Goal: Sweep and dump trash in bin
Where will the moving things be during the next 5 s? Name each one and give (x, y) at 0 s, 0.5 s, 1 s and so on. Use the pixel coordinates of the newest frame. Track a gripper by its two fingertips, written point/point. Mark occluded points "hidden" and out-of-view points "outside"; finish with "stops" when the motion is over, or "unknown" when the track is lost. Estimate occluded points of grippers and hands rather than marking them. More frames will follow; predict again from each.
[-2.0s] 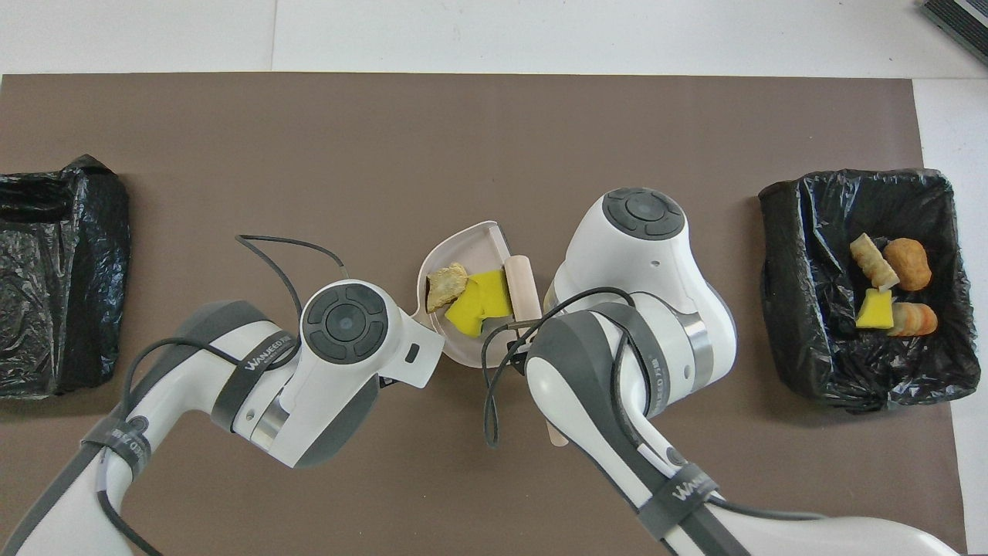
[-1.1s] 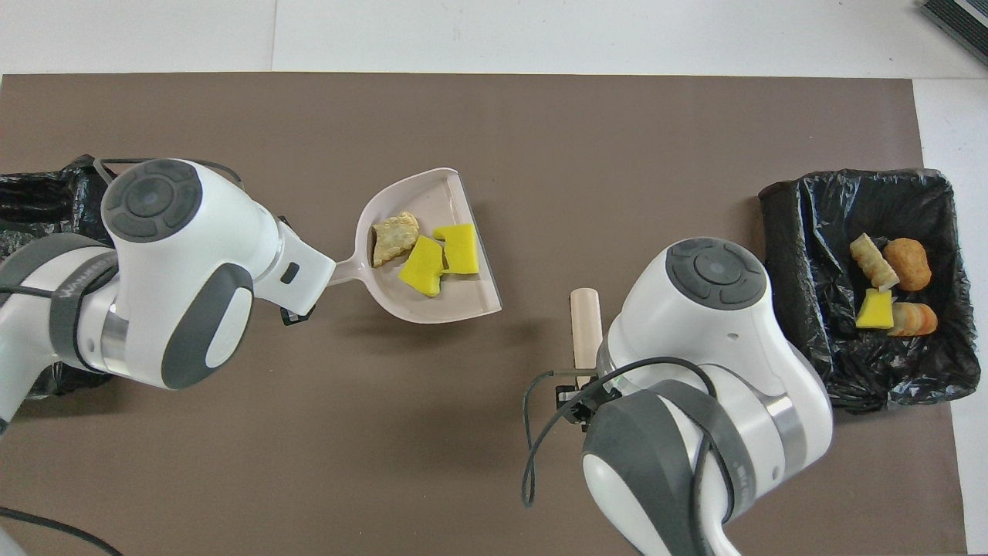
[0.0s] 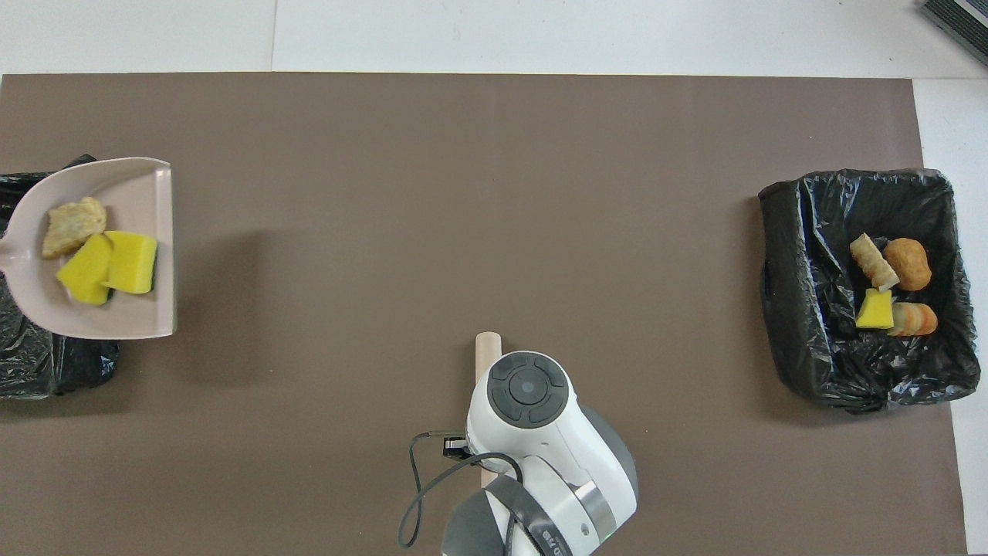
beige dustpan: (74, 249) (18, 274) (0, 266) hidden hidden (46, 207) (122, 199) (257, 198) (388, 218) (486, 239) (503, 235)
bread piece: (74, 226) (10, 240) hidden (49, 255) (49, 255) hidden (49, 255) hidden (49, 255) stops
yellow sponge block: (130, 261) (58, 286) (11, 291) (17, 296) (18, 298) (18, 298) (18, 298) hidden (18, 298) stops
yellow sponge wedge: (85, 270) (13, 292) hidden hidden hidden hidden hidden hidden hidden hidden hidden
robot's left gripper: outside outside outside outside outside outside (37, 259)/(25, 238) (199, 275)/(180, 262) (359, 302)/(339, 295) (484, 319)/(464, 316) (526, 302)/(505, 304)
robot's right gripper: (498, 457)/(482, 456) (496, 454)/(478, 453) (523, 417)/(463, 417) (609, 309)/(546, 308) (737, 246)/(665, 245) (865, 264)/(781, 251) (956, 287)/(864, 276) (957, 284)/(868, 281) (966, 286)/(877, 281) stops

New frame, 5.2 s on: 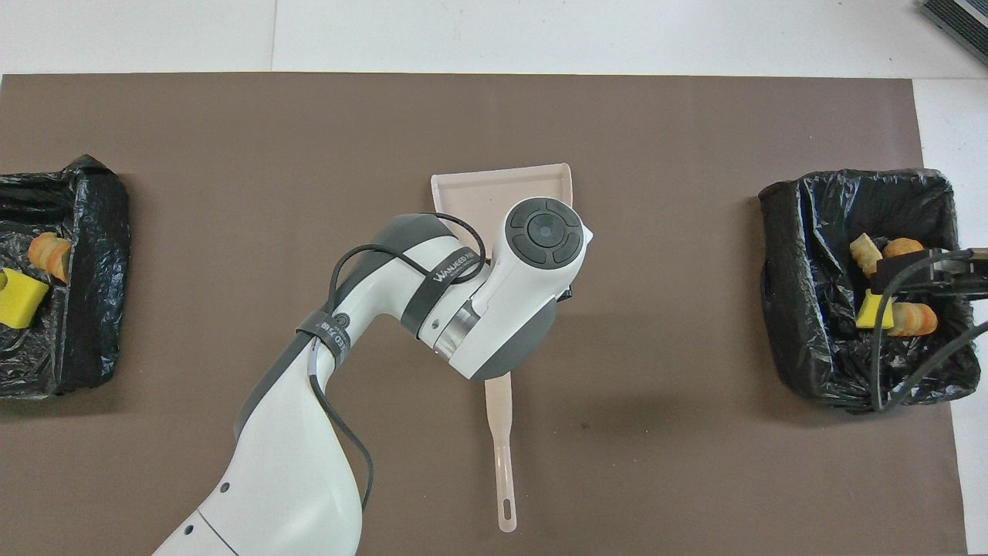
robot's left gripper: (526, 289)/(494, 294) (456, 235)/(393, 246) (318, 196)/(250, 196) (202, 200)/(125, 194) (128, 225)/(40, 219) (116, 265)/(28, 259) (98, 284)/(6, 274) (98, 286)/(6, 276) (94, 286)/(3, 276) (84, 283)/outside (81, 281)/outside

